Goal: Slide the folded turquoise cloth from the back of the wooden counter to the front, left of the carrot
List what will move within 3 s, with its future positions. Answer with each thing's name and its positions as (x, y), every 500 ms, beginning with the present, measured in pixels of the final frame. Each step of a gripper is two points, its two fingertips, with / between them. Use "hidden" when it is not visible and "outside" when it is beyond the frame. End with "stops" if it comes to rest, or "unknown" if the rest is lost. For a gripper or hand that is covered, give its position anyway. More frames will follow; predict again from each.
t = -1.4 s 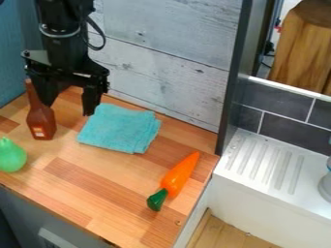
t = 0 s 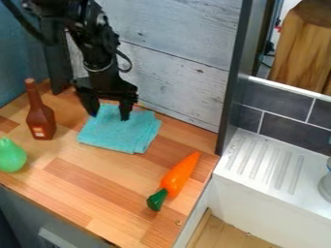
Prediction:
folded turquoise cloth: (119, 128) (117, 132) (110, 149) (107, 174) (101, 183) (99, 186) (99, 186)
black robot gripper: (94, 116)/(125, 121) (87, 134)/(118, 138) (79, 150)/(111, 155) (74, 171)/(108, 178) (67, 169)/(103, 178) (51, 136)/(90, 140) (39, 103)/(78, 103)

